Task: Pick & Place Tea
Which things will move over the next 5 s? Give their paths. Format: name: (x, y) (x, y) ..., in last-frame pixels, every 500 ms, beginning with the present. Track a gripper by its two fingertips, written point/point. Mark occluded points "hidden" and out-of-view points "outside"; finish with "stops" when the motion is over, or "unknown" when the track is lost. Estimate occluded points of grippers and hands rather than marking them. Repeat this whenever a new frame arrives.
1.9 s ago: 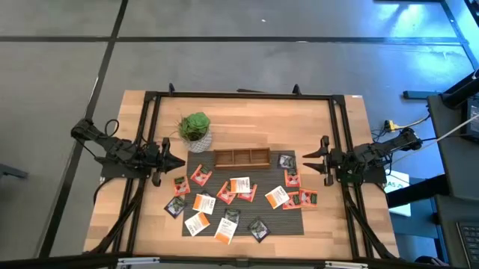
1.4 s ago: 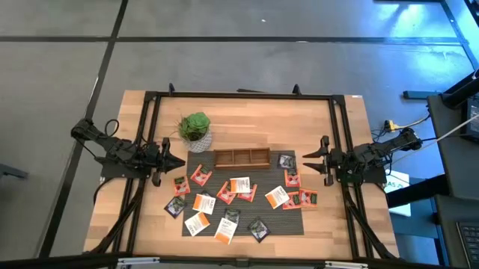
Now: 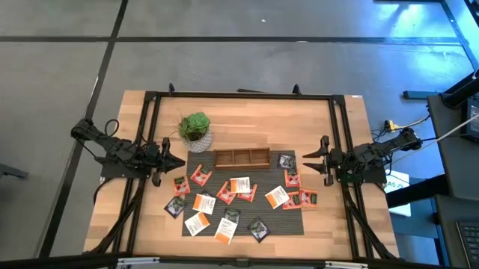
robot's left gripper: (185, 163)/(185, 164) (185, 163)/(185, 164) (185, 163)/(185, 164) (185, 163)/(185, 164) (185, 163)/(185, 164) (185, 163)/(185, 164) (185, 163)/(185, 164) (185, 155)/(185, 156) (185, 148)/(185, 150) stops
robot's right gripper: (303, 164)/(303, 157) (303, 164)/(303, 157) (303, 164)/(303, 157) (303, 164)/(303, 157) (303, 164)/(303, 157) (304, 161)/(303, 155) (297, 157)/(297, 148) (283, 176)/(284, 161) (286, 164)/(293, 159) stops

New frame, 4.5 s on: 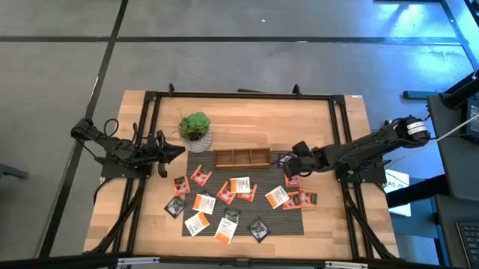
black tea packet: (286, 161) (286, 161) (287, 161) (288, 160) (289, 159) (286, 153) (275, 147) (261, 150) (261, 152) (263, 153) (265, 154)
robot's right gripper: (287, 163)/(295, 159) (288, 165)/(296, 161) (290, 164)/(296, 161) (293, 163)/(296, 162) (298, 160)/(298, 160) (295, 154)/(295, 154) (280, 143)/(280, 143) (264, 150)/(264, 150) (262, 152)/(262, 152) (265, 152)/(265, 152) (267, 152)/(267, 152)

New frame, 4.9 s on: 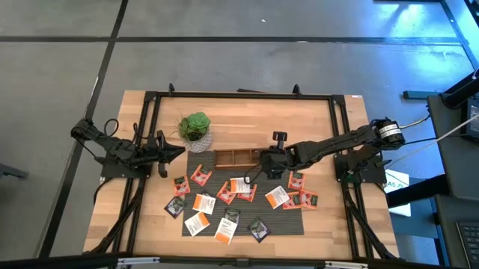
robot's left gripper: (185, 149)/(185, 150) (185, 149)/(185, 150) (185, 149)/(185, 150) (185, 149)/(185, 150) (185, 149)/(185, 150) (185, 149)/(185, 150) (185, 149)/(185, 150) (185, 154)/(185, 155) (204, 170)/(204, 170) (227, 187)/(227, 187) (232, 189)/(232, 190)
robot's right gripper: (267, 152)/(267, 152) (266, 152)/(266, 151) (264, 152)/(264, 152) (264, 151)/(264, 151) (263, 151)/(263, 150) (264, 147)/(264, 144) (262, 152)/(263, 144) (260, 176)/(260, 169) (257, 177)/(258, 170) (258, 161)/(259, 154) (259, 149)/(260, 144)

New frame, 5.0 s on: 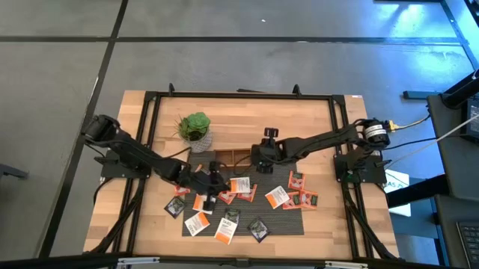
white and orange tea packet: (240, 185) (240, 185) (240, 185) (241, 185) (241, 186) (240, 186) (240, 186) (242, 186) (241, 164) hidden hidden
robot's left gripper: (231, 189)/(231, 189) (234, 190)/(234, 190) (234, 193)/(234, 193) (233, 195)/(233, 195) (233, 195)/(233, 195) (234, 195)/(234, 195) (234, 195)/(234, 195) (233, 197)/(233, 198) (227, 189)/(227, 189) (217, 184)/(217, 184) (217, 182)/(217, 182)
robot's right gripper: (260, 150)/(261, 145) (253, 160)/(254, 155) (252, 175)/(255, 171) (248, 182)/(252, 177) (247, 189)/(254, 179) (245, 193)/(249, 186) (246, 188)/(248, 186) (248, 186)/(248, 186) (248, 164)/(248, 164) (249, 147)/(249, 147) (249, 149)/(248, 148)

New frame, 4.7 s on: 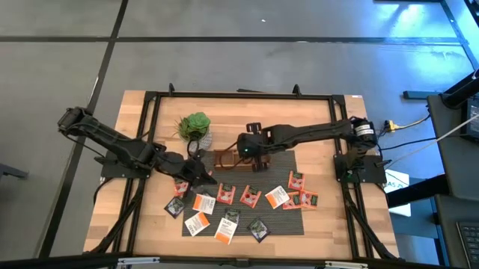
robot's right gripper: (249, 149)/(249, 149) (249, 149)/(249, 148) (249, 149)/(249, 149) (249, 148)/(248, 146) (245, 165)/(245, 163) (245, 174)/(244, 172) (244, 172)/(244, 170) (245, 168)/(244, 166) (244, 171)/(244, 169) (241, 167)/(241, 165) (242, 166)/(242, 164)

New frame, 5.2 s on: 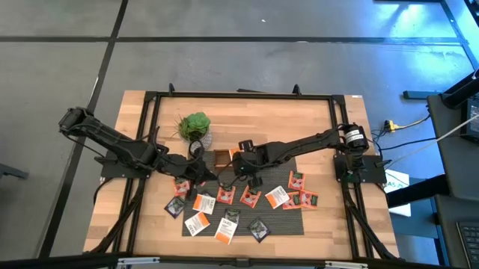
robot's right gripper: (242, 167)/(241, 164) (238, 167)/(236, 158) (237, 170)/(235, 162) (237, 168)/(237, 164) (238, 162)/(237, 162) (241, 159)/(241, 159) (244, 146)/(244, 146) stops

